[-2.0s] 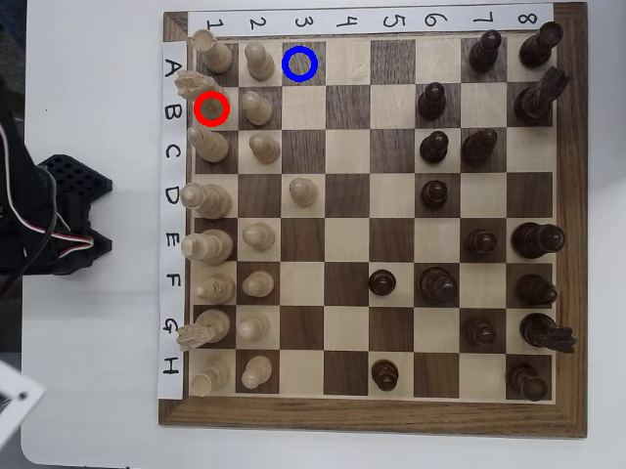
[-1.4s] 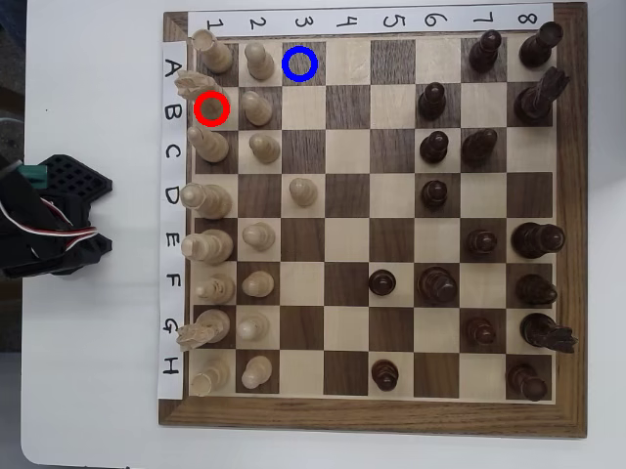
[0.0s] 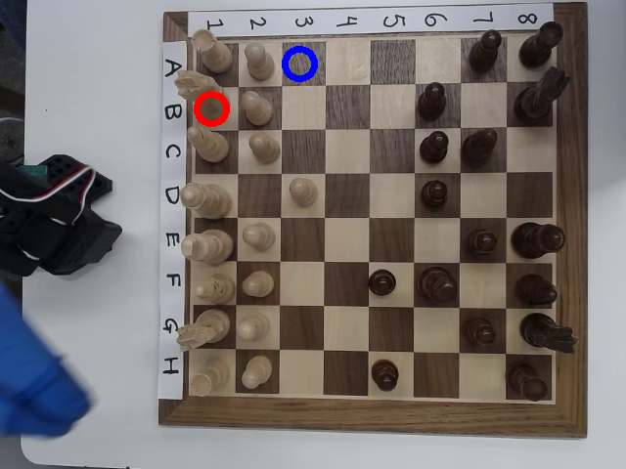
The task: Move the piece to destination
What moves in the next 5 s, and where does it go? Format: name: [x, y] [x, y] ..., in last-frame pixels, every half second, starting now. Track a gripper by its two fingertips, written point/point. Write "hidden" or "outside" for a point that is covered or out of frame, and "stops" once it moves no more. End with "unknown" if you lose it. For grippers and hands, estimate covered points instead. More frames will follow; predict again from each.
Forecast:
gripper: [99, 434]/[99, 434] [199, 282]/[199, 282] [208, 147]/[208, 148] [196, 105]/[197, 108] [183, 94]/[185, 100] [173, 78]/[184, 107] [169, 71]/[185, 103] [165, 74]/[182, 105] [165, 64]/[184, 93] [172, 69]/[190, 97] [177, 70]/[195, 98]

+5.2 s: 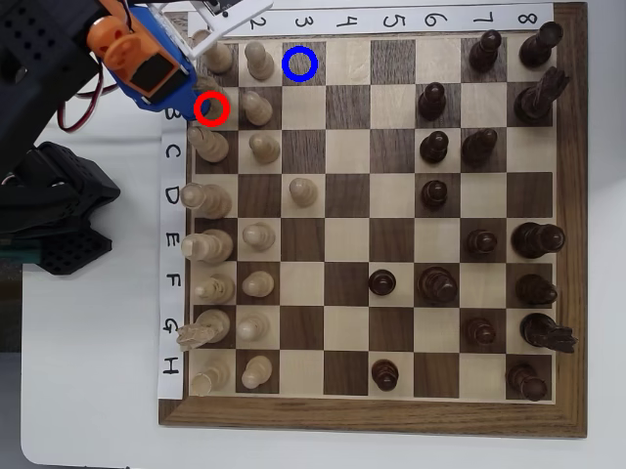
gripper: [178, 73]/[196, 100] [183, 76]/[199, 103] [186, 74]/[202, 98] [187, 75]/[200, 96] [189, 74]/[203, 96] [192, 75]/[205, 97] [199, 82]/[209, 101] [205, 88]/[213, 107] [193, 95]/[201, 114] [184, 97]/[192, 116] [182, 86]/[191, 106]

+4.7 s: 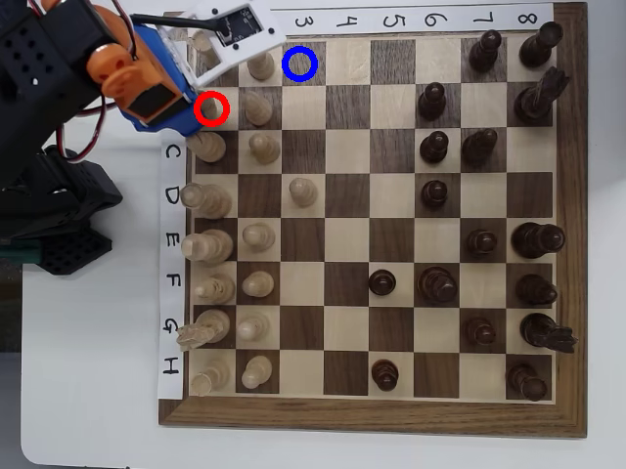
white wooden knight: [196, 99] [199, 83] [202, 68] [212, 44] [233, 34] [259, 34] [285, 34] [293, 51] [302, 46] [305, 50] [308, 53]
gripper: [184, 93]/[192, 112] [182, 81]/[191, 101] [187, 61]/[197, 81] [192, 31]/[204, 53] [215, 14]/[227, 37] [251, 17]/[260, 39] [276, 25]/[285, 46] [281, 37]/[289, 57] [296, 31]/[304, 51] [298, 36]/[306, 56] [305, 35]/[312, 55]

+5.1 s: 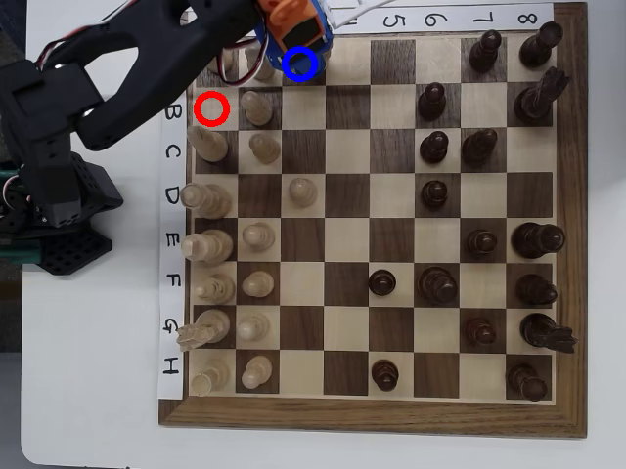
gripper: [305, 39]/[312, 58] [298, 46]/[306, 66] [282, 50]/[288, 64] [280, 47]/[286, 61] [283, 45]/[293, 70] [284, 37]/[301, 77] [279, 36]/[298, 78] [258, 19]/[277, 60] [237, 6]/[255, 47] [250, 155]/[252, 167] [150, 416]/[150, 416]

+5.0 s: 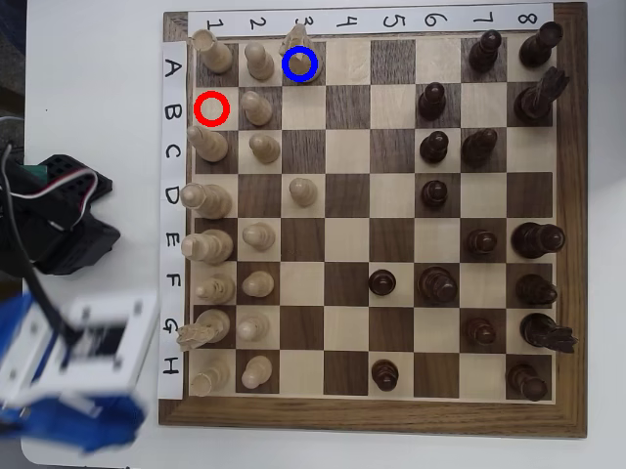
gripper: [150, 416]/[150, 416] [27, 466]/[27, 466] [25, 405]/[25, 405] [49, 380]/[49, 380] [51, 381]/[51, 381] [55, 380]/[55, 380] stops

